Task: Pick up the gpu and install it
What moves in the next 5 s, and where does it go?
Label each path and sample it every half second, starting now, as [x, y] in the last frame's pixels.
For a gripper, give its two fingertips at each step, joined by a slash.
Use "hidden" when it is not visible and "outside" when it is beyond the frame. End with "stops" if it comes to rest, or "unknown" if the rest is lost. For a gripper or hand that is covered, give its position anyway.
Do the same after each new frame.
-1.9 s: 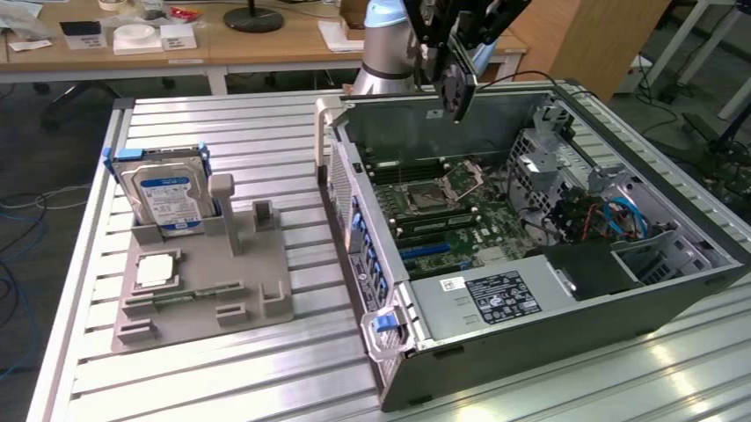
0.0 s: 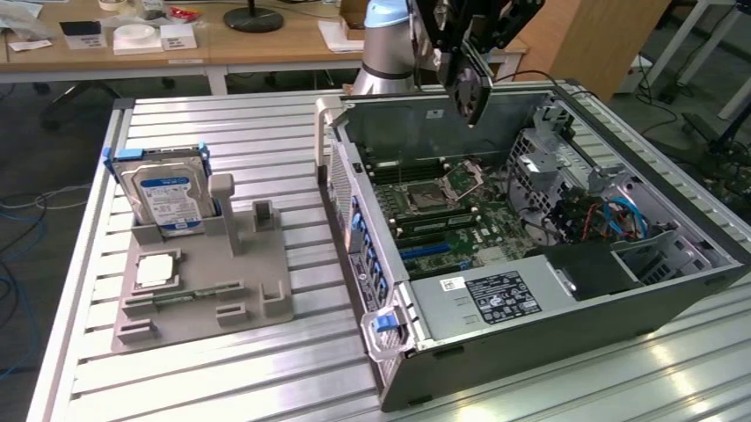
graphics card: [462, 75] [475, 80] [487, 86] [497, 91] [506, 96] stops
gripper: [460, 81]/[444, 81] [471, 87]/[455, 87] [486, 92]/[472, 93] [498, 99]/[484, 99] [506, 105]/[492, 105] [510, 109]/[497, 110] stops

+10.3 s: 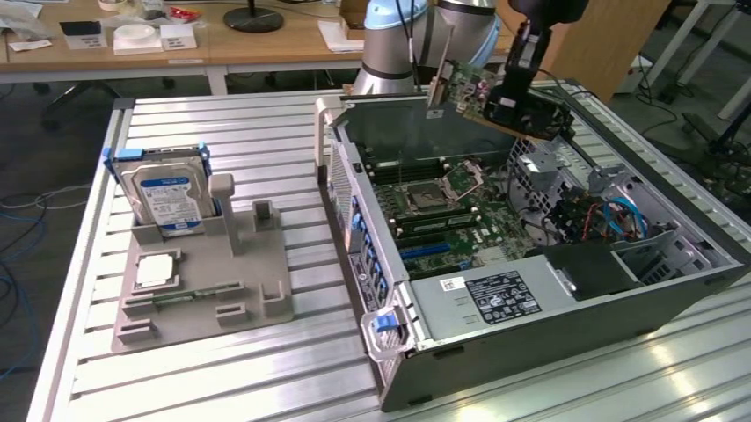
graphics card: [503, 101] [503, 101] [503, 102] [503, 103] [503, 104] [502, 105] [500, 108] [498, 113] [496, 118] [495, 121] [494, 124]
gripper: [503, 111]/[500, 119] [502, 112]/[501, 120] [507, 111]/[507, 119] [508, 112]/[508, 120] [507, 112]/[508, 121] [504, 115]/[507, 124] [502, 118]/[506, 127] [500, 121]/[504, 130] [497, 124]/[502, 133] [495, 130]/[501, 139] [493, 132]/[499, 141]

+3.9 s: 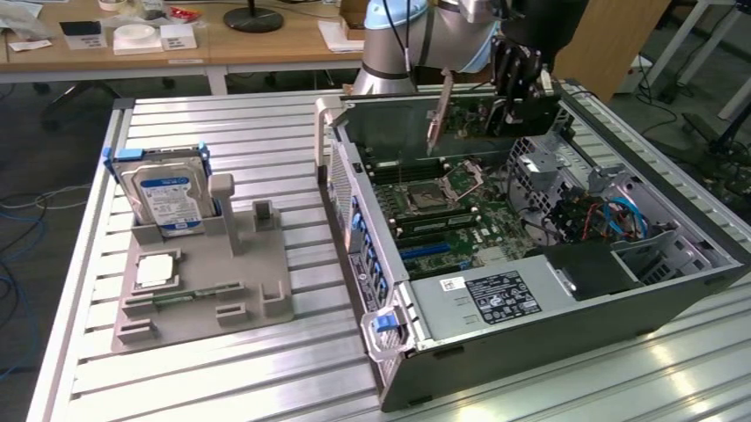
graphics card: [496, 117] [495, 120] [494, 123] [493, 126] [492, 128] [490, 129] [489, 130] [487, 131] [485, 133] [482, 136] [479, 140]
gripper: [497, 123]/[503, 132] [496, 129]/[501, 138] [493, 131]/[499, 141] [493, 133]/[498, 143] [493, 134]/[498, 143] [490, 134]/[496, 143] [488, 135]/[494, 144] [488, 135]/[494, 144] [485, 135]/[491, 145] [477, 139]/[482, 148] [474, 143]/[479, 153]

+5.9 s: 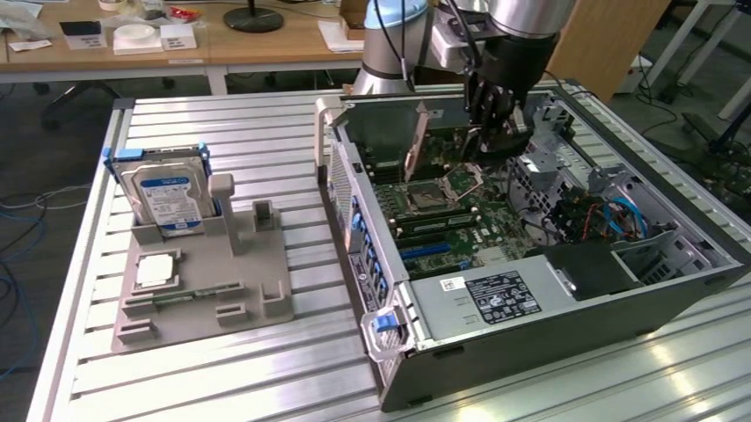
graphics card: [473, 145] [465, 159] [459, 168] [457, 174] [456, 178] [452, 182] [449, 186] [448, 189] [448, 192] stops
gripper: [472, 148]/[478, 158] [466, 165]/[472, 175] [461, 170]/[467, 180] [461, 176]/[467, 186] [461, 180]/[466, 190] [457, 183]/[462, 193] [456, 187]/[461, 197] [455, 191]/[460, 202] [455, 193]/[459, 203] stops

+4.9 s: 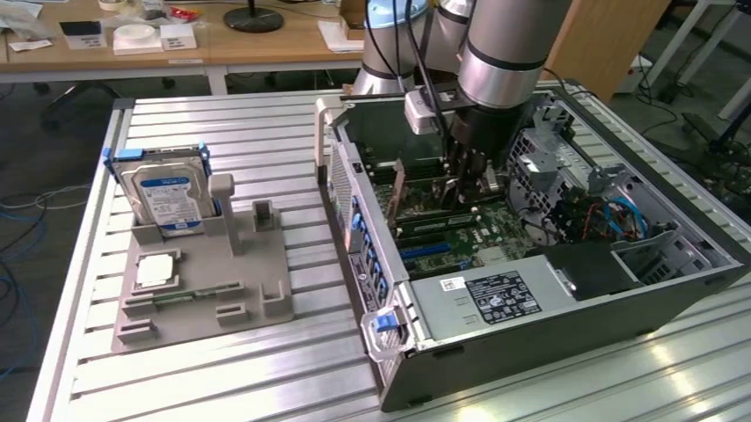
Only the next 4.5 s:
graphics card: [446, 196] [444, 200] [443, 204] [443, 206] [442, 208] [442, 211] [441, 213] [441, 216] [440, 219] [439, 222]
gripper: [453, 196]/[458, 207] [449, 199]/[454, 210] [450, 205]/[455, 216] [449, 208]/[454, 218] [448, 210]/[452, 220] [447, 211]/[452, 222] [446, 213]/[451, 224] [445, 216]/[450, 227] [444, 219]/[449, 230] [443, 222]/[448, 233]

